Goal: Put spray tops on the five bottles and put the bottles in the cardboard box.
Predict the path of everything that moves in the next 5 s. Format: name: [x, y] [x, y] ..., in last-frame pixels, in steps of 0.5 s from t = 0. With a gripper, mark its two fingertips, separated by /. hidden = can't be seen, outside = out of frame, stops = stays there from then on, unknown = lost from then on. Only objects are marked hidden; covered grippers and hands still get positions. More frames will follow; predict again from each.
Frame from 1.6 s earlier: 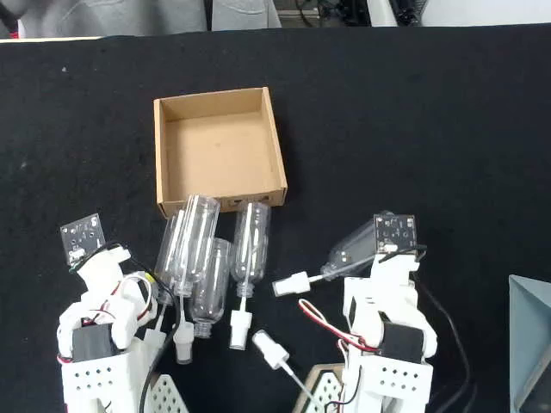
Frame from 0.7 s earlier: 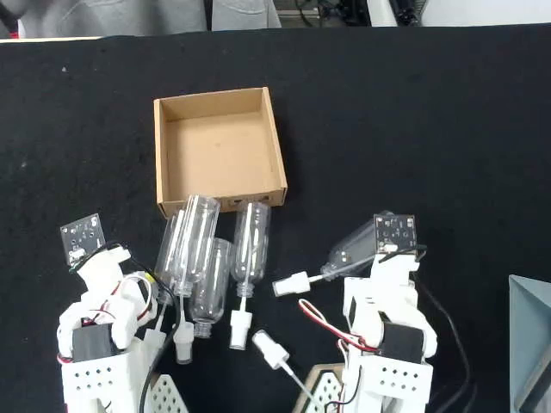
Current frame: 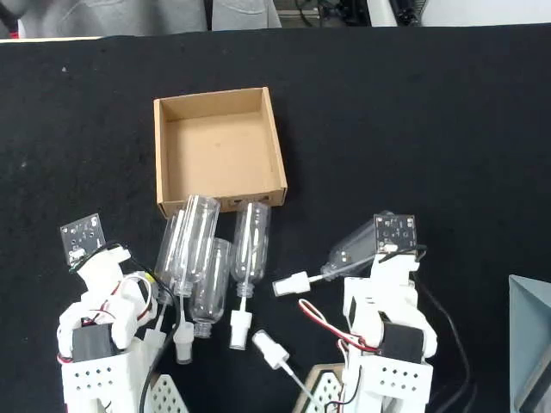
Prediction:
right gripper: [368, 280]/[377, 280] [370, 277]/[379, 277] [372, 275]/[381, 274] [375, 271]/[393, 262] [380, 257]/[428, 237] [382, 253]/[429, 223] [384, 246]/[433, 216] [377, 253]/[418, 220] [368, 265]/[394, 217] [363, 268]/[379, 216] [361, 262]/[375, 213]

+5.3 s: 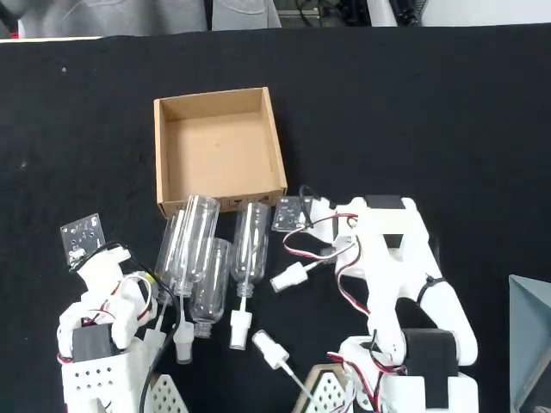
clear plastic bottle: [362, 236] [368, 240] [370, 241] [372, 241] [373, 242] [373, 246] [376, 242] [382, 236] [385, 227] [384, 227] [373, 235]
white spray top: [310, 267] [307, 257] [307, 253] [308, 250] [308, 250] [307, 254] [309, 245] [308, 230] [312, 204] [315, 187] [303, 186]
right gripper: [359, 258]/[375, 211] [358, 261]/[390, 215] [359, 261]/[393, 217] [360, 261]/[394, 217] [370, 262]/[387, 219] [370, 262]/[381, 230] [373, 259]/[384, 227] [378, 253]/[390, 220] [380, 245]/[398, 214] [376, 244]/[401, 216] [364, 250]/[391, 224]

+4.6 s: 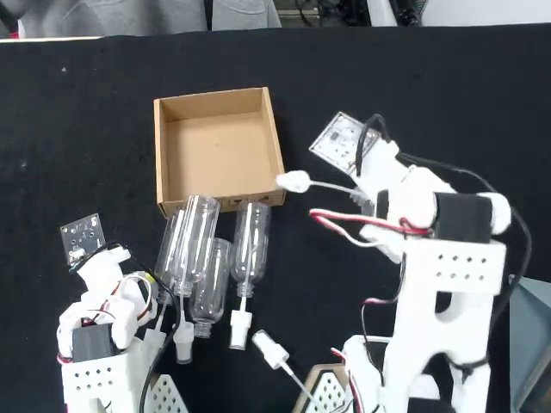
clear plastic bottle: [383, 228] [370, 237] [358, 246] [346, 248] [337, 224] [329, 200] [324, 208] [334, 204] [342, 200] stops
white spray top: [316, 184] [300, 186] [285, 188] [266, 190] [241, 188] [237, 187] [230, 186] [232, 182] stops
clear plastic bottle: [251, 247] [251, 247] [251, 247] [251, 247] [251, 247] [251, 247] [257, 247] [275, 250] [289, 251] stops
white spray top: [243, 310] [243, 310] [244, 310] [244, 310] [244, 310] [245, 310] [248, 310] [256, 312] [262, 313] stops
clear plastic bottle: [194, 244] [194, 244] [194, 244] [194, 244] [194, 244] [194, 244] [197, 244] [203, 244] stops
clear plastic bottle: [210, 286] [210, 286] [210, 286] [210, 286] [210, 286] [211, 286] [214, 286] [219, 286] stops
clear plastic bottle: [174, 255] [174, 255] [174, 255] [174, 255] [174, 255] [174, 255] [177, 255] [182, 254] stops
left gripper: [148, 288]/[155, 286] [148, 288]/[155, 286] [148, 288]/[155, 286] [148, 288]/[155, 286] [148, 288]/[155, 286] [148, 288]/[155, 285] [149, 283]/[156, 280] [148, 267]/[157, 266] [148, 253]/[159, 253] [150, 244]/[162, 245] [152, 235]/[165, 236]
right gripper: [375, 244]/[401, 217] [361, 252]/[389, 226] [346, 259]/[377, 235] [331, 260]/[365, 238] [319, 233]/[355, 213] [310, 209]/[348, 192] [306, 216]/[344, 201] [315, 211]/[353, 200] [323, 206]/[361, 199] stops

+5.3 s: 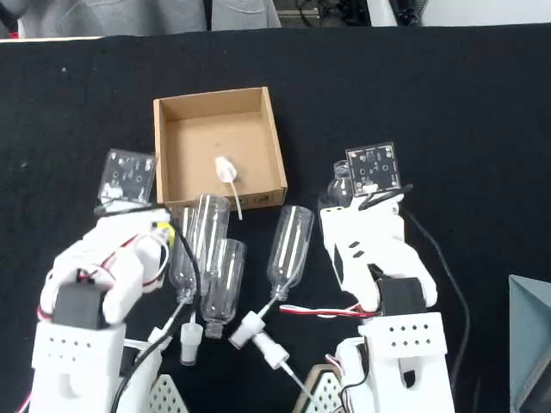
white spray top: [231, 181] [231, 181] [232, 181] [232, 180] [233, 180] [234, 180] [227, 185] [220, 179] [211, 171] [190, 168] [156, 173]
clear plastic bottle: [186, 253] [186, 253] [186, 253] [186, 253] [186, 253] [185, 253] [183, 254] [178, 254] stops
left gripper: [153, 230]/[167, 231] [162, 211]/[179, 213] [173, 192]/[193, 194] [188, 173]/[210, 175] [203, 159]/[226, 161] [215, 162]/[237, 166] [220, 170]/[238, 174] [219, 164]/[235, 168] [210, 156]/[227, 160] [188, 153]/[205, 156] [153, 157]/[171, 159]

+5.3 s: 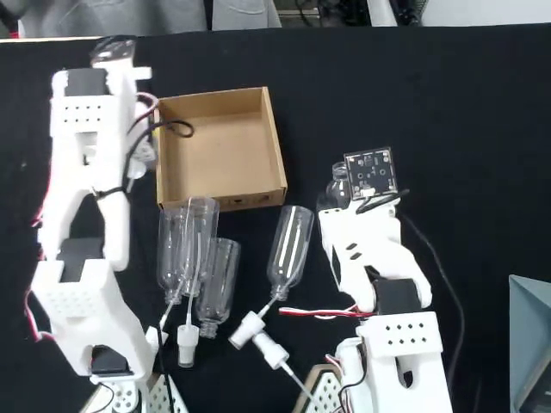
white spray top: [131, 183] [103, 199] [106, 219] [111, 233] [117, 242] [112, 238] [96, 219] [108, 215] [138, 200] [168, 157] [189, 152]
left gripper: [128, 166]/[146, 168] [99, 187]/[117, 188] [102, 205]/[120, 205] [106, 216]/[124, 216] [111, 221]/[129, 221] [106, 215]/[124, 215] [87, 191]/[106, 190] [93, 170]/[114, 168] [119, 148]/[140, 144] [145, 117]/[168, 110] [166, 118]/[190, 110]
right gripper: [321, 206]/[359, 200] [321, 206]/[359, 200] [321, 206]/[359, 200] [321, 206]/[359, 200] [321, 206]/[359, 200] [321, 206]/[359, 200] [321, 206]/[359, 200] [321, 206]/[359, 200] [320, 206]/[358, 200] [320, 206]/[358, 200] [322, 196]/[365, 188]

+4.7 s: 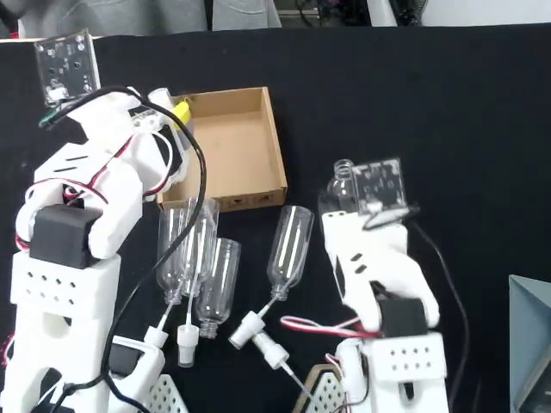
clear plastic bottle: [343, 198] [346, 199] [332, 207] [318, 211] [297, 221] [277, 231] [276, 233] [270, 236] stops
white spray top: [181, 145] [194, 157] [183, 166] [173, 172] [163, 170] [154, 165] [157, 160] [183, 170] [201, 176] [205, 171] [198, 160]
clear plastic bottle: [289, 251] [289, 251] [289, 251] [289, 251] [277, 249] [266, 247] [268, 248] [263, 247] stops
white spray top: [262, 313] [262, 313] [262, 313] [262, 313] [255, 311] [250, 308] [251, 308] [248, 307] stops
left gripper: [157, 110]/[181, 102] [172, 123]/[196, 115] [156, 135]/[179, 124] [144, 147]/[167, 135] [130, 148]/[153, 133] [118, 145]/[140, 128] [118, 140]/[142, 124] [145, 146]/[170, 131] [166, 149]/[191, 134] [172, 145]/[197, 131] [163, 137]/[189, 123]
right gripper: [323, 199]/[362, 192] [322, 194]/[366, 186] [308, 203]/[352, 190] [294, 209]/[337, 192] [274, 220]/[314, 201] [256, 232]/[294, 211] [256, 234]/[293, 212] [250, 240]/[285, 214] [246, 244]/[281, 215] stops

